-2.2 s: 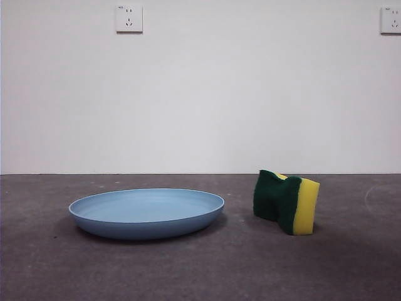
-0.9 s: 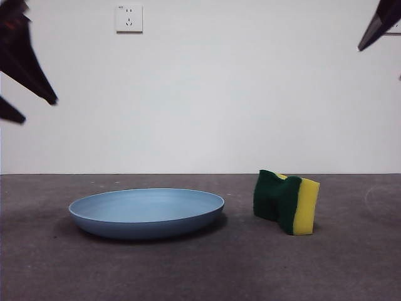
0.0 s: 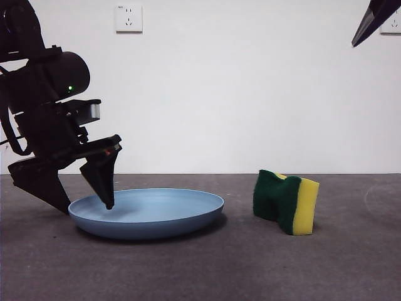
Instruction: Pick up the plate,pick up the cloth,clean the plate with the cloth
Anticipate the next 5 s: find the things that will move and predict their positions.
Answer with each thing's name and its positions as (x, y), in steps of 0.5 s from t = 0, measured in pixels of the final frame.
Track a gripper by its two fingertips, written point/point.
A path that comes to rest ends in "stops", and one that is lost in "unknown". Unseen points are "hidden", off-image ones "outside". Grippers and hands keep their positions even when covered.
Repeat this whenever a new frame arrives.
blue plate: (147, 213) (146, 203) (106, 127) (90, 108) (90, 108) (90, 109) (94, 116) (163, 125) (185, 128) (180, 136) (190, 130)
yellow and green sponge: (286, 202) (286, 202) (289, 202) (316, 210) (316, 210) (315, 210) (296, 178) (221, 94) (197, 121) (233, 148) (193, 124)
left gripper: (110, 207)/(70, 213) (96, 186)/(91, 185) (58, 102)/(54, 101) (43, 81)/(38, 80) (43, 81)/(38, 80) (43, 81)/(38, 80) (47, 87)/(42, 87) (109, 103)/(104, 103) (129, 97)/(124, 97) (121, 103)/(116, 103) (129, 94)/(124, 95)
right gripper: (353, 46)/(400, 82) (299, 31)/(346, 86) (219, 155)/(272, 182) (255, 183)/(309, 192) (278, 193)/(326, 189) (298, 211)/(330, 201) (298, 172)/(308, 167) (221, 86)/(228, 87) (197, 115)/(204, 113) (231, 146)/(239, 142) (191, 124)/(199, 121)

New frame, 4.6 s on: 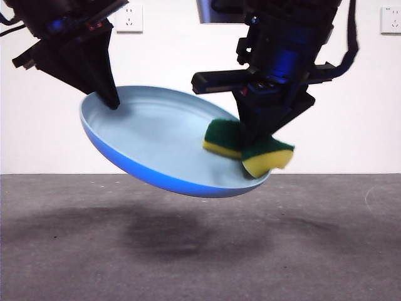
blue plate: (175, 142) (192, 128) (189, 132) (181, 137) (162, 154) (140, 197) (134, 213) stops
yellow and green sponge: (248, 147) (183, 120) (224, 138) (222, 130) (188, 85) (229, 47) (285, 66) (303, 147) (311, 199) (317, 210) (320, 209)
left gripper: (115, 107)/(110, 107) (131, 92)/(126, 93) (128, 97)/(123, 97) (119, 106)/(114, 106) (106, 125)/(101, 124) (91, 173)/(86, 172) (96, 199)/(69, 198) (90, 111)/(46, 113) (85, 63)/(35, 71) (83, 60)/(31, 70) (74, 65)/(37, 70)
right gripper: (246, 147)/(254, 143) (182, 120)/(190, 118) (221, 139)/(229, 135) (222, 129)/(229, 126) (188, 82)/(195, 80) (225, 41)/(233, 41) (281, 62)/(290, 60) (299, 144)/(307, 141) (302, 199)/(321, 193) (282, 217)/(336, 208) (291, 159)/(341, 159)

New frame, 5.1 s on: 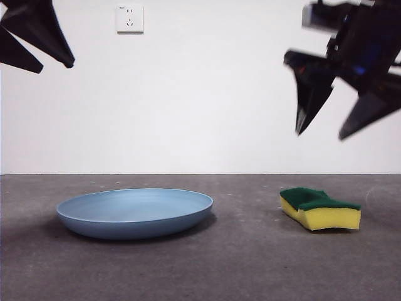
left gripper: (70, 66)/(40, 70) (54, 90)/(41, 95) (43, 105)/(41, 110) (43, 103)/(41, 109) outside outside outside outside outside outside outside
right gripper: (298, 134)/(341, 138) (313, 120)/(330, 124) (322, 111)/(324, 116) (323, 111)/(325, 116) (323, 111)/(325, 116) (323, 111)/(325, 116) (350, 101)/(352, 106) outside outside outside outside

